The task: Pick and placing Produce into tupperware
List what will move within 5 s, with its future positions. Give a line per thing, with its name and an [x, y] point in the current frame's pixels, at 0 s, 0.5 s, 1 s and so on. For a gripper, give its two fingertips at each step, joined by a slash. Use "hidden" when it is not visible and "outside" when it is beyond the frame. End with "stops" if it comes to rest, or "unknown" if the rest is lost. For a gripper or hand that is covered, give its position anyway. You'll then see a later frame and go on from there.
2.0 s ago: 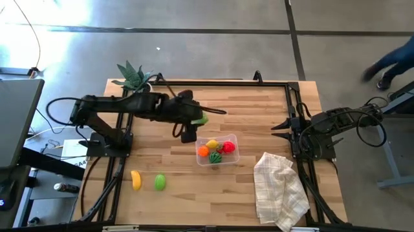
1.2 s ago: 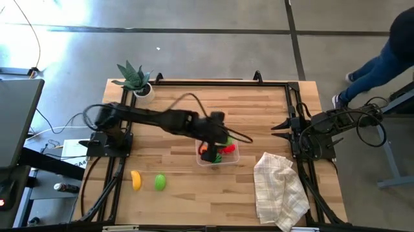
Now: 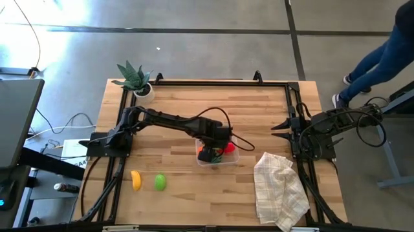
dark green toy watermelon: [215, 157] [215, 157] [215, 157] [220, 157] [224, 156] [227, 156] stops
robot's left gripper: [215, 141]/[213, 149] [215, 142]/[212, 150] [214, 141]/[210, 152] [215, 142]/[211, 153] [219, 139]/[215, 150] [216, 137]/[212, 148] [208, 145]/[203, 158] [192, 173]/[188, 189] [162, 201]/[162, 218] [133, 212]/[137, 227] [123, 197]/[130, 209]

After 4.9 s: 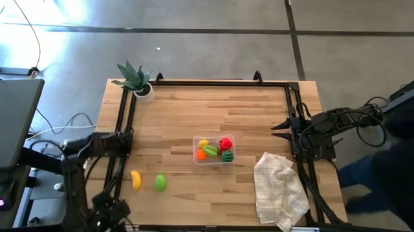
robot's left gripper: [120, 206]/[127, 219] [144, 178]/[153, 186] [154, 176]/[164, 180] [155, 178]/[166, 182] [153, 181]/[164, 184] [153, 182]/[165, 186] [155, 181]/[166, 185] [159, 179]/[170, 182] [161, 179]/[171, 183] [161, 176]/[168, 186] [168, 174]/[166, 187]

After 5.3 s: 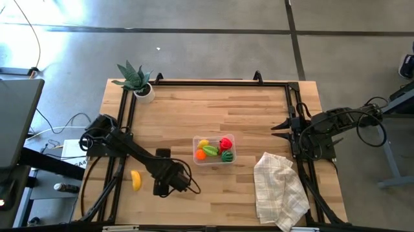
robot's left gripper: [162, 166]/[161, 179] [170, 159]/[170, 172] [169, 165]/[171, 177] [166, 166]/[168, 177] [166, 166]/[168, 177] [167, 168]/[169, 179] stops

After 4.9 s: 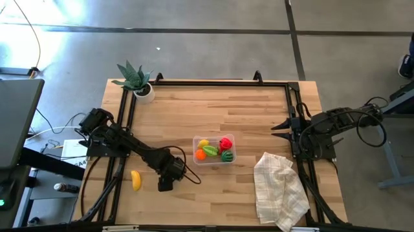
green toy lime: hidden hidden hidden hidden [210, 144] [215, 142] [214, 153] stops
robot's left gripper: [167, 170]/[167, 178] [168, 170]/[168, 179] [173, 170]/[173, 179] [183, 162]/[183, 172] [204, 135]/[205, 146] [214, 139]/[213, 148] [213, 152]/[211, 158] [213, 151]/[212, 157] [211, 151]/[210, 157] [210, 147]/[209, 153] [200, 141]/[199, 148]

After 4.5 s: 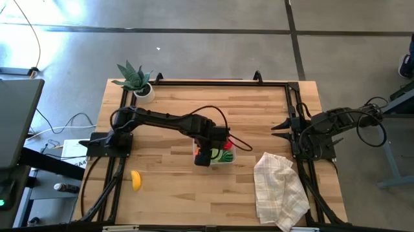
robot's left gripper: [210, 147]/[209, 153] [200, 141]/[199, 148] [195, 151]/[195, 158] [187, 161]/[189, 168] [170, 181]/[174, 188] [137, 192]/[143, 196] [128, 178]/[134, 182] [125, 171]/[132, 174] [129, 176]/[135, 179] [129, 179]/[135, 182] [125, 180]/[136, 186]

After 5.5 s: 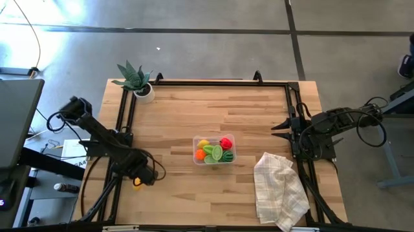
robot's left gripper: [130, 176]/[142, 180] [130, 178]/[142, 182] [131, 179]/[143, 183] [133, 182]/[145, 186] [134, 182]/[145, 186] [135, 179]/[147, 183] [136, 177]/[148, 181] [139, 177]/[146, 179] [140, 176]/[146, 178] [148, 167]/[154, 171] [166, 158]/[170, 163]

